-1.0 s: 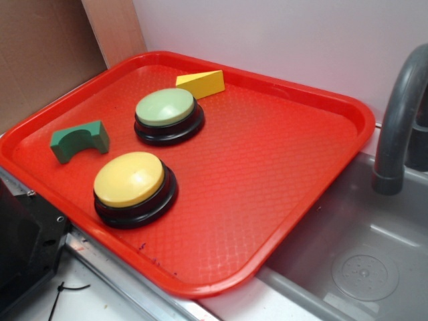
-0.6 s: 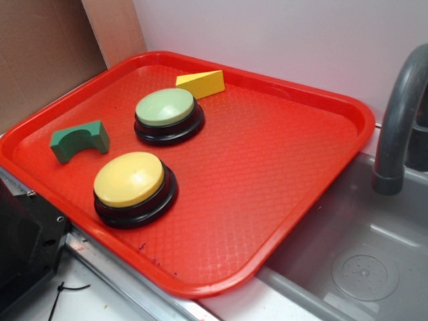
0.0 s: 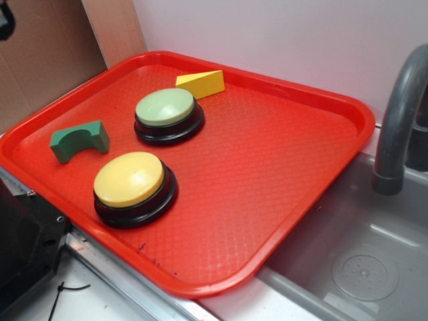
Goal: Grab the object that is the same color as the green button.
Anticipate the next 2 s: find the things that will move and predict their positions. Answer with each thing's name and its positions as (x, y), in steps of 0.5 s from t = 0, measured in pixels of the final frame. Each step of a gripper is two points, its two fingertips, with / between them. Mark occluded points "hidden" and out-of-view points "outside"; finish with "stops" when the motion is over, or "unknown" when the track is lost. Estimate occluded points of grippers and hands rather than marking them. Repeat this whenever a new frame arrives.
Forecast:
robot's right gripper: outside/(6, 17) (19, 61)/(29, 82) (52, 95)/(61, 124) (64, 122)/(74, 152) (71, 143)/(79, 164)

